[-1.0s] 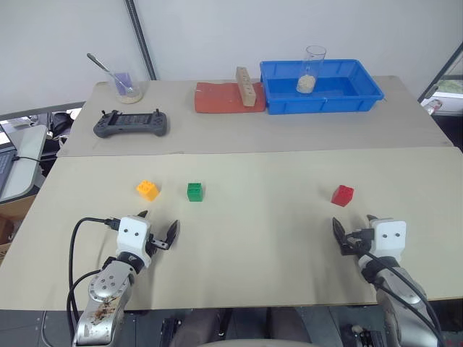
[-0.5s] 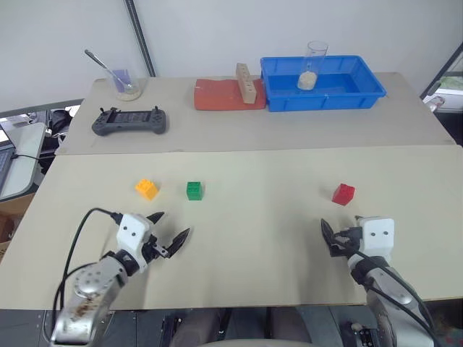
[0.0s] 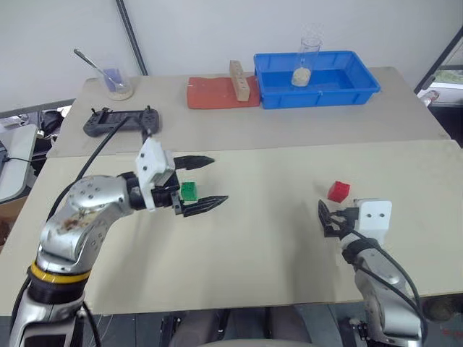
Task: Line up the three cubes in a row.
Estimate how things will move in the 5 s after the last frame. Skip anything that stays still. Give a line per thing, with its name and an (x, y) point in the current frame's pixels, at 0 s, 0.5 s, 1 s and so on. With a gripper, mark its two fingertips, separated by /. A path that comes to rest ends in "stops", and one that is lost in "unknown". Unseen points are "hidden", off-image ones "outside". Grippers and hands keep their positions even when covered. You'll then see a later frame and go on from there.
red cube: (339, 192) (331, 189) (308, 197) (284, 205) (280, 219) (278, 225) (281, 225) (285, 225) (285, 225) (284, 225) (280, 224)
green cube: (189, 191) hidden hidden (179, 193) (181, 193) (183, 192) (187, 191) (190, 190) (205, 201) (227, 220) (237, 225)
yellow cube: hidden hidden hidden (129, 194) (132, 193) (134, 192) (139, 190) (142, 190) (142, 189) (140, 189) (135, 192)
left gripper: (215, 160)/(229, 197) (231, 160)/(240, 198) (224, 179)/(231, 218) (217, 198)/(221, 237) (213, 218)/(218, 259) (210, 214)/(221, 253) (179, 199)/(206, 214) (175, 191)/(205, 196) (196, 199)/(215, 207) (223, 215)/(229, 228) (229, 216)/(235, 235)
right gripper: (320, 200)/(354, 200) (316, 189)/(347, 189) (299, 202)/(317, 194) (281, 215)/(288, 200) (280, 231)/(279, 209) (292, 237)/(287, 208) (271, 208)/(271, 172) (253, 199)/(256, 162) (257, 205)/(261, 168) (271, 218)/(273, 179) (271, 221)/(273, 182)

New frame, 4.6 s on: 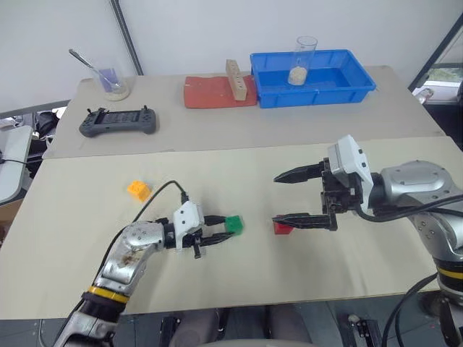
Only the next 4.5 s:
green cube: (234, 225) (238, 225) (243, 225) (245, 225) stops
yellow cube: (138, 191) (134, 193) (130, 195) (128, 196) (135, 192) (132, 192) (141, 198) (174, 210) (207, 222) (220, 227)
left gripper: (229, 218)/(234, 233) (229, 216)/(235, 236) (228, 213)/(236, 239) (190, 212)/(207, 236) (104, 201)/(137, 212) (110, 189)/(134, 197) (135, 193)/(148, 200) (170, 203)/(179, 214) (205, 214)/(210, 229) (221, 217)/(223, 239)
right gripper: (272, 219)/(273, 180) (271, 221)/(273, 182) (270, 223)/(272, 184) (257, 214)/(259, 174) (233, 204)/(233, 162) (233, 202)/(234, 160) (241, 205)/(243, 163) (253, 215)/(256, 173) (265, 225)/(268, 184) (270, 227)/(273, 186)

